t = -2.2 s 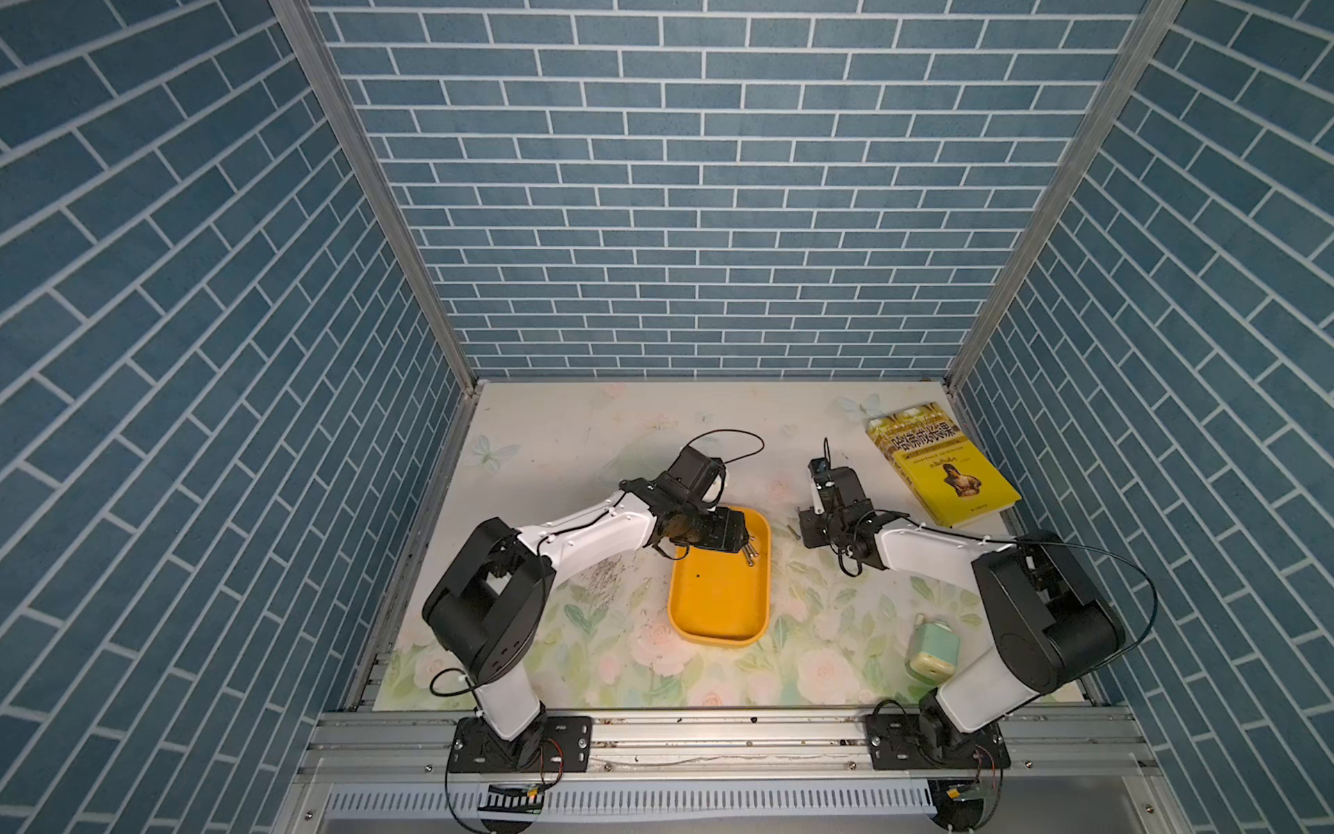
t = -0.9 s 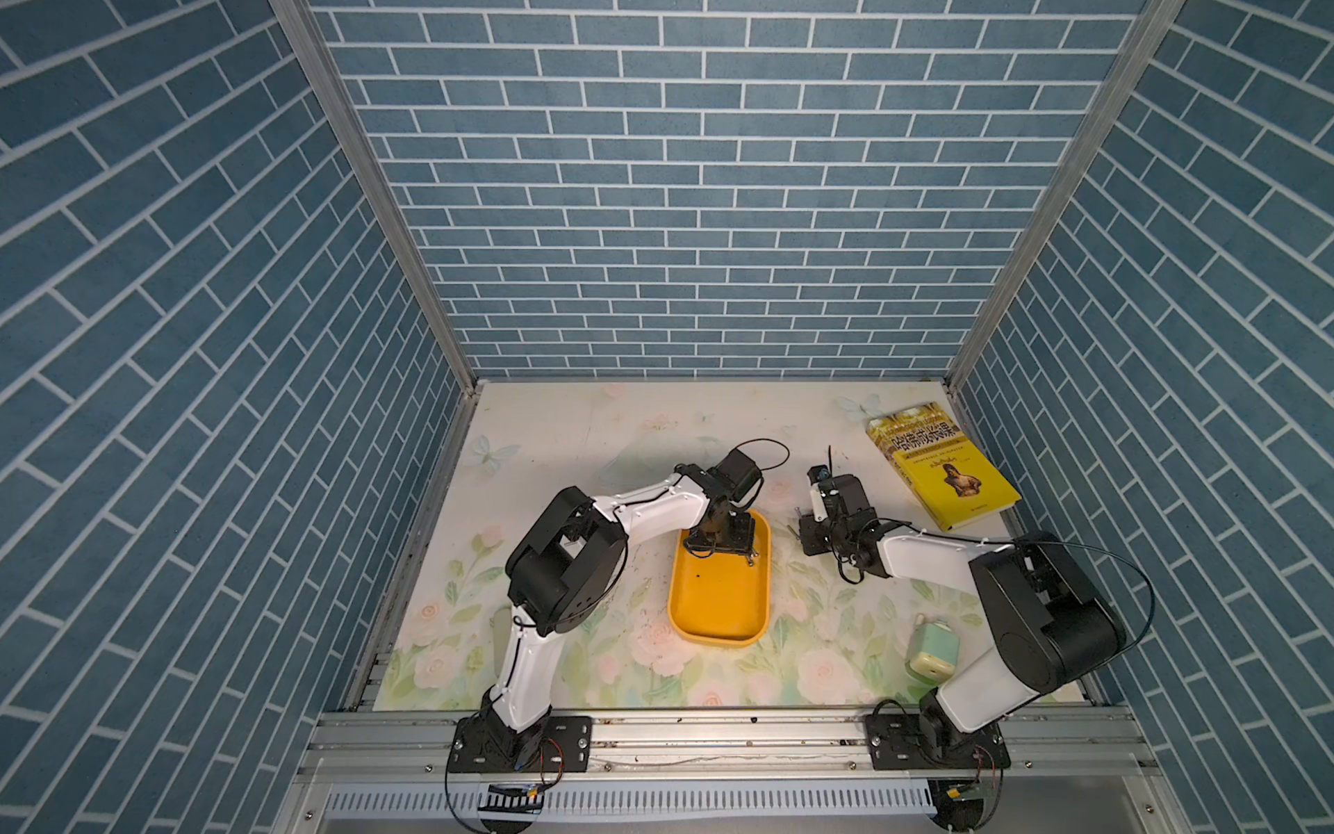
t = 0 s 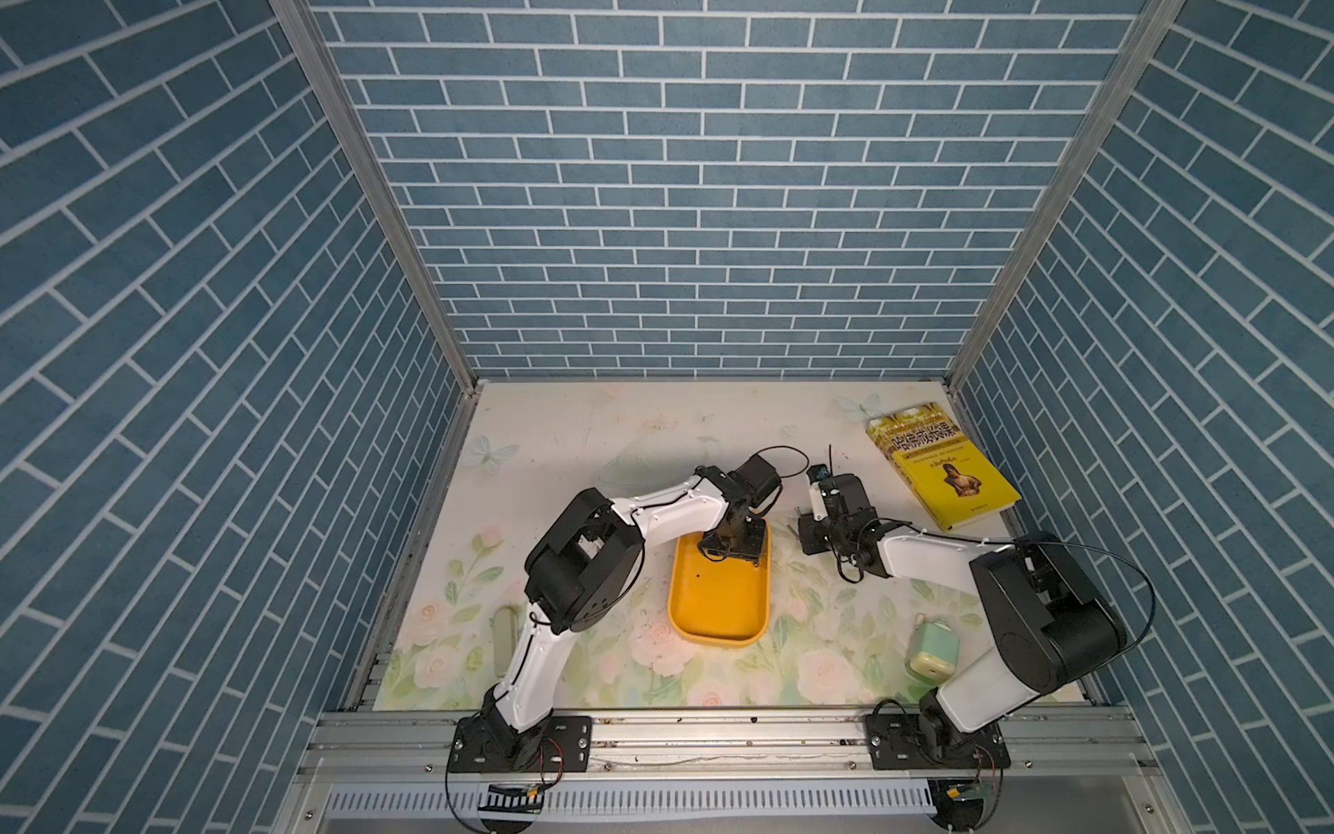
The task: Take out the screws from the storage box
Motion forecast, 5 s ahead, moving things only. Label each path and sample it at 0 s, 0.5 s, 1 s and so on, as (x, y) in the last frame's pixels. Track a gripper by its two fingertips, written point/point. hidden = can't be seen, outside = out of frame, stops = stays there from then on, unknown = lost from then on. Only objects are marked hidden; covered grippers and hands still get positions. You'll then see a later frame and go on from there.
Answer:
robot's left gripper: (731, 552)/(754, 556) (738, 552)/(754, 554) (742, 555)/(748, 556) (737, 550)/(741, 551) (727, 528)/(731, 528) (724, 545)/(737, 547) (722, 547)/(741, 549) (730, 551)/(738, 553) (732, 550)/(736, 551) (697, 508)/(701, 508) (625, 519)/(630, 519)
robot's right gripper: (800, 525)/(813, 523) (799, 526)/(812, 523) (798, 528)/(810, 526) (796, 526)/(808, 524) (799, 514)/(814, 511) (798, 511)/(814, 508) (795, 515)/(811, 512) (794, 519)/(809, 516) (793, 519)/(808, 516) (787, 506)/(801, 501) (741, 517)/(754, 509)

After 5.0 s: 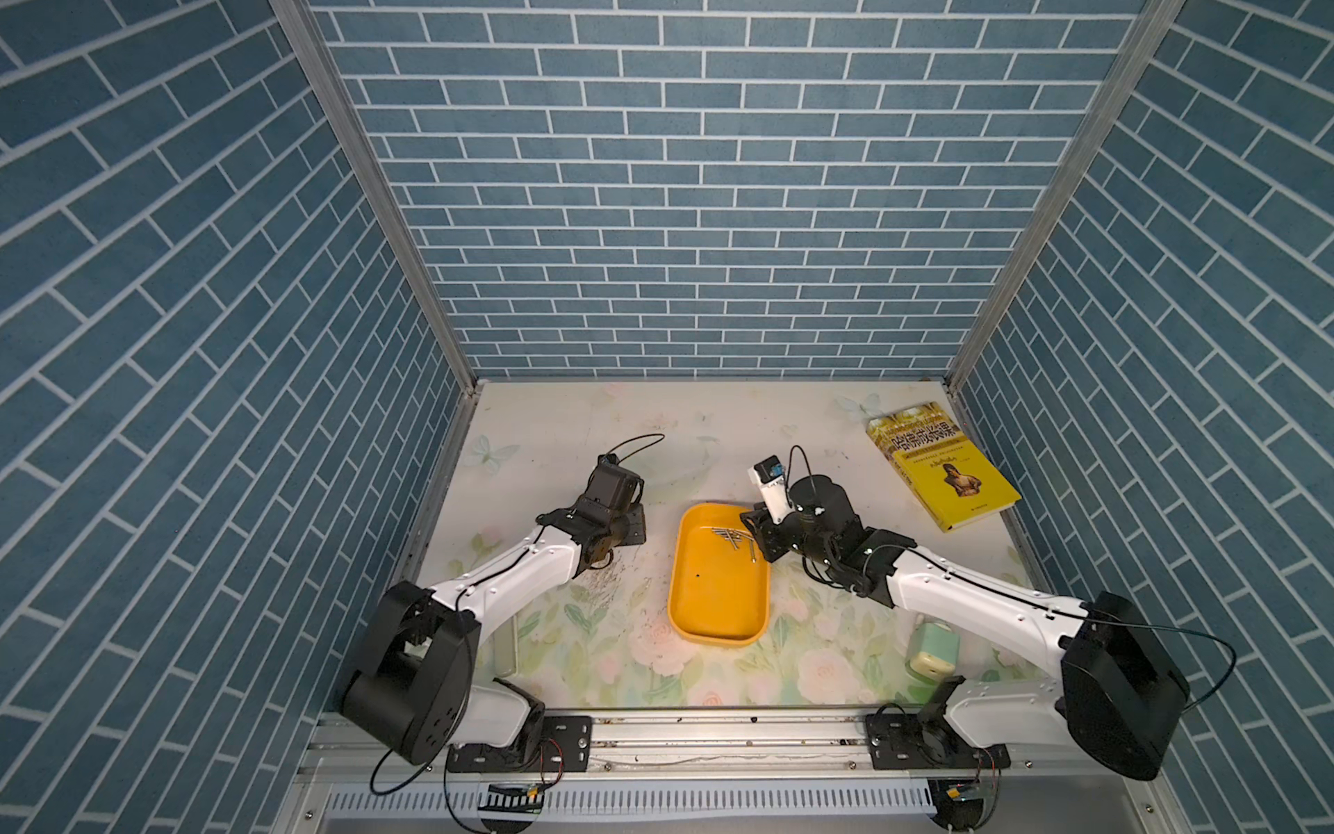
robot's left gripper: (625, 519)/(630, 519) (608, 538)/(612, 537) (607, 541)/(615, 539) (604, 539)/(617, 536) (593, 523)/(608, 519) (588, 520)/(612, 514) (592, 511)/(617, 506) (629, 506)/(657, 505) (730, 503)/(754, 505) (726, 531)/(751, 532) (725, 543)/(749, 543)
robot's right gripper: (741, 517)/(754, 509) (707, 532)/(721, 521) (714, 541)/(728, 530) (719, 544)/(734, 535) (725, 538)/(727, 537) (726, 534)/(728, 533) (745, 518)/(747, 518) (813, 521)/(815, 520) (816, 534)/(818, 534) (813, 523)/(815, 523) (807, 522)/(813, 521)

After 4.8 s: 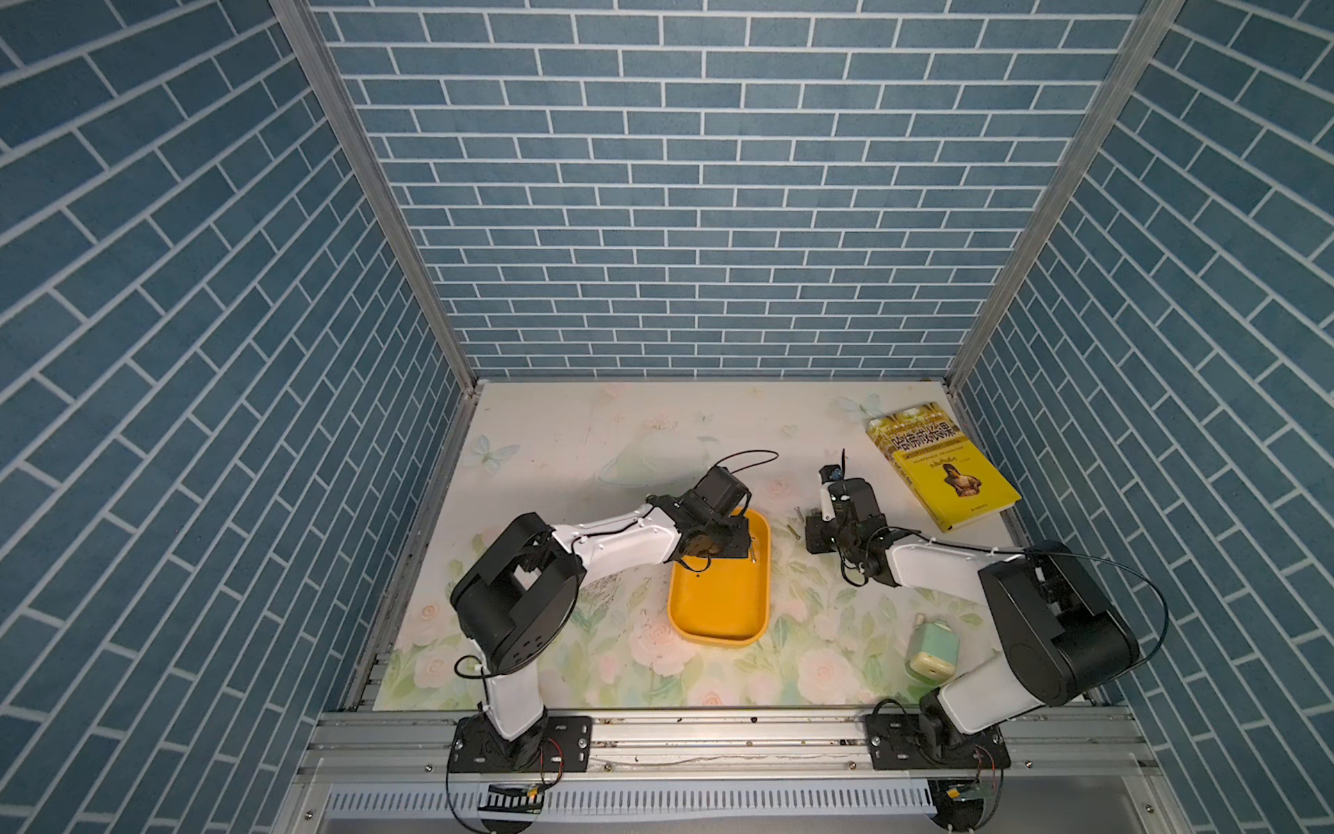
robot's left gripper: (726, 541)/(749, 542) (733, 543)/(756, 543) (738, 545)/(761, 546) (744, 545)/(758, 546) (741, 550)/(748, 551) (743, 553)/(746, 553) (738, 551)/(740, 552) (716, 526)/(718, 526) (675, 490)/(677, 490) (650, 495)/(653, 494) (625, 506)/(628, 506)
robot's right gripper: (811, 522)/(813, 522) (805, 523)/(815, 522) (804, 524)/(815, 523) (801, 527)/(813, 525) (799, 526)/(810, 524) (798, 528)/(809, 526) (809, 507)/(824, 505) (815, 492)/(832, 488) (795, 468)/(815, 462) (762, 499)/(778, 497) (730, 499)/(746, 495)

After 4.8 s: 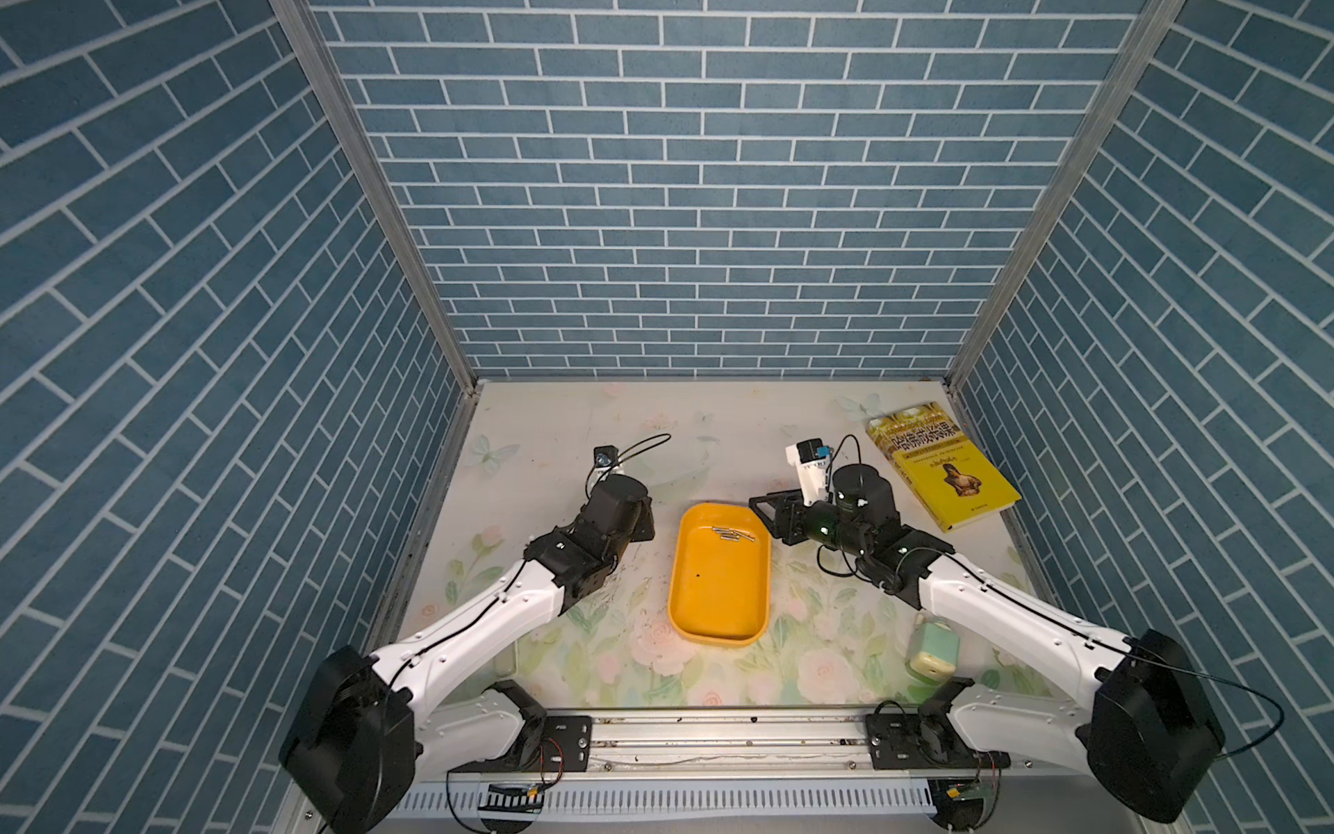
robot's left gripper: (631, 499)/(634, 499) (625, 532)/(628, 531) (625, 548)/(627, 548) (624, 548)/(627, 548) (624, 541)/(632, 540) (617, 539)/(630, 537) (609, 529)/(626, 526) (609, 529)/(625, 526) (603, 530)/(629, 526) (597, 520)/(624, 515) (612, 509)/(638, 507)
robot's right gripper: (750, 502)/(766, 498) (717, 506)/(734, 501) (718, 504)/(736, 498) (720, 529)/(736, 519) (721, 524)/(735, 513) (724, 542)/(735, 531) (722, 545)/(732, 535) (718, 543)/(720, 541) (714, 542)/(715, 541) (702, 511)/(702, 511) (773, 493)/(773, 493)

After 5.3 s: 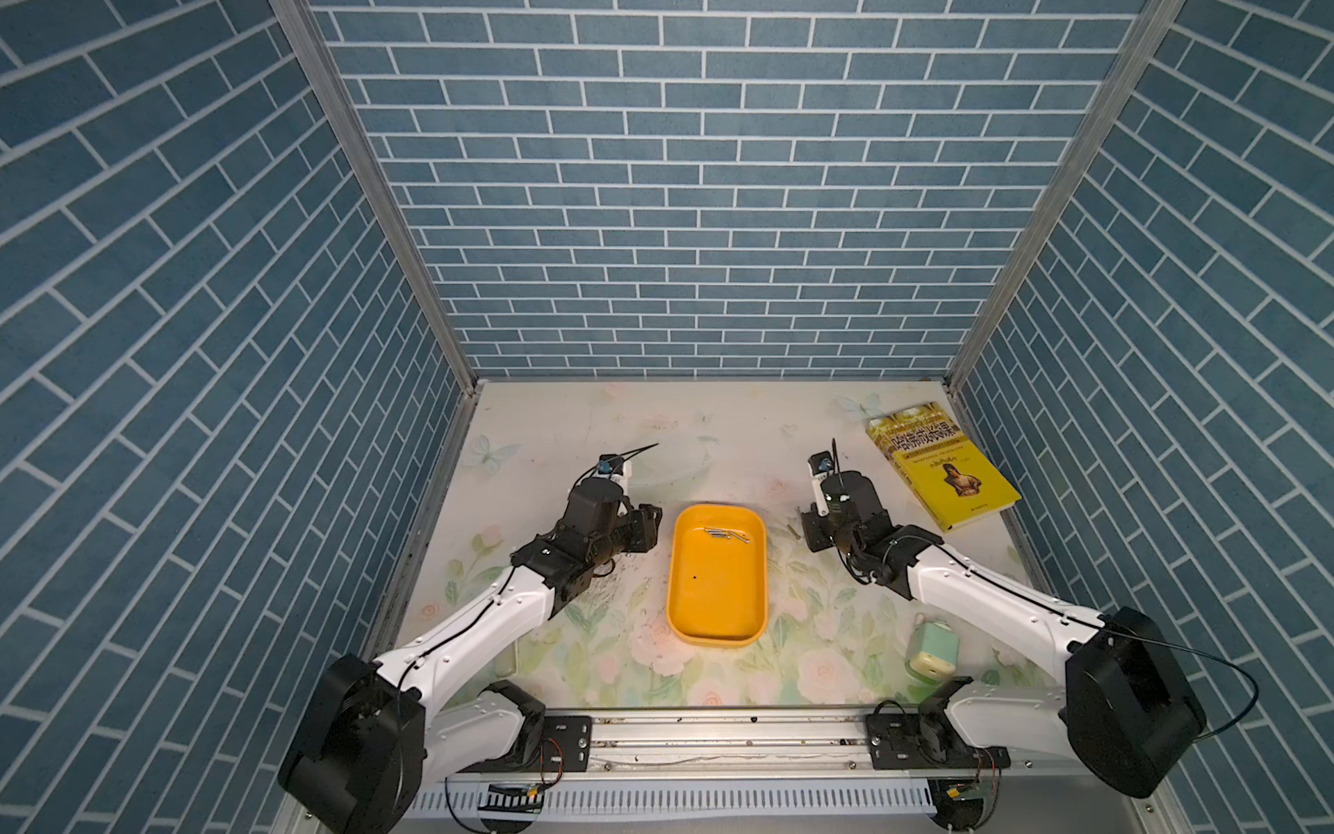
robot's left gripper: (635, 513)/(662, 513) (687, 525)/(711, 531) (715, 529)/(738, 535) (721, 533)/(744, 536) (721, 535)/(741, 539) (718, 531)/(738, 535) (720, 534)/(734, 538) (712, 543)/(725, 546) (729, 544)/(740, 548) stops
robot's right gripper: (815, 507)/(815, 507) (834, 524)/(835, 524) (831, 533)/(831, 533) (823, 528)/(831, 528) (818, 524)/(830, 524) (815, 525)/(827, 525) (813, 530)/(824, 530) stops

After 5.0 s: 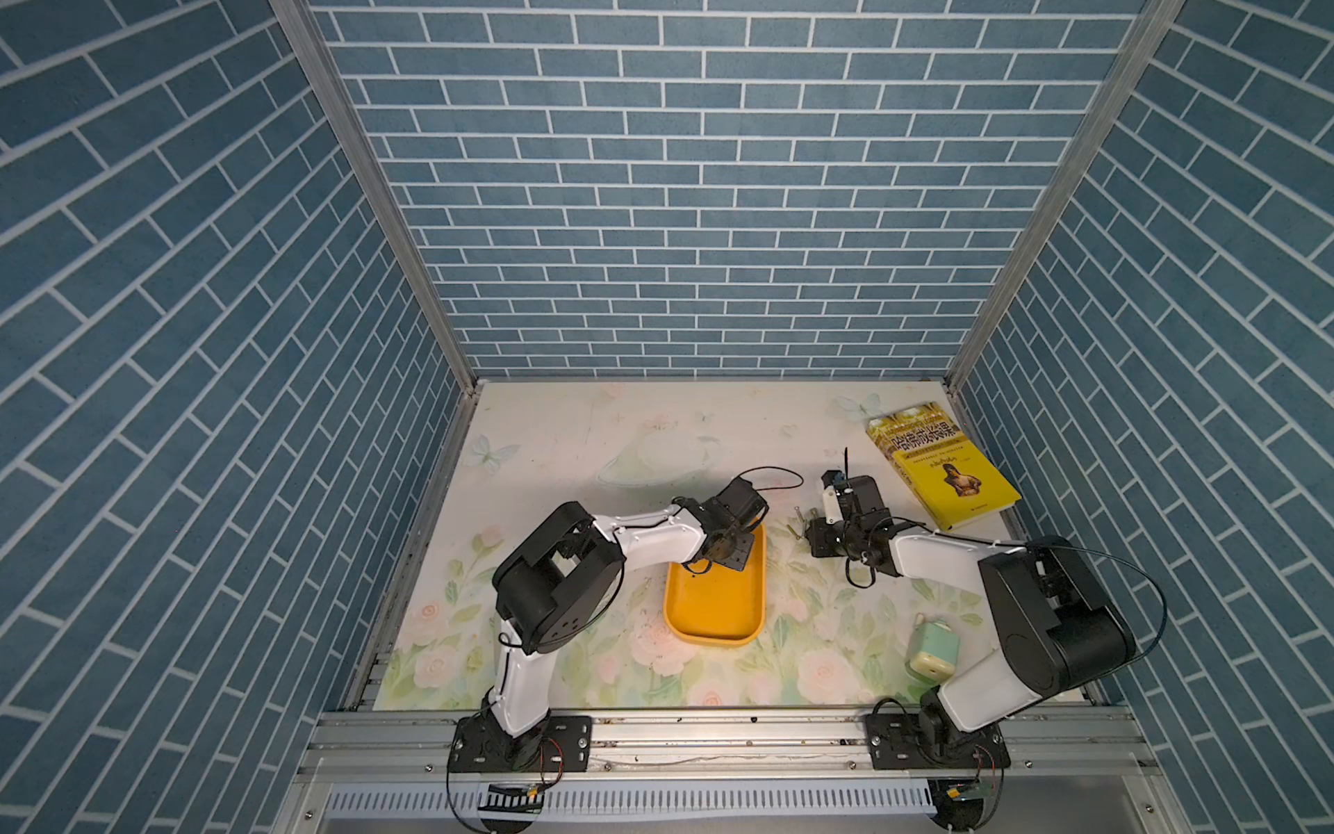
robot's left gripper: (724, 548)/(735, 553) (722, 551)/(724, 551) (708, 546)/(710, 547) (630, 502)/(632, 502) (607, 537)/(608, 537) (613, 538)/(614, 538) (611, 539)/(621, 535) (603, 533)/(624, 526) (595, 527)/(622, 518) (587, 517)/(617, 508) (584, 512)/(612, 504)
robot's right gripper: (807, 534)/(817, 534) (806, 533)/(817, 532) (810, 512)/(825, 509) (767, 509)/(780, 499) (722, 530)/(731, 520) (730, 534)/(737, 525) (729, 538)/(736, 530) (727, 547)/(733, 539) (725, 542)/(726, 541) (722, 542)/(723, 540) (716, 520)/(718, 519)

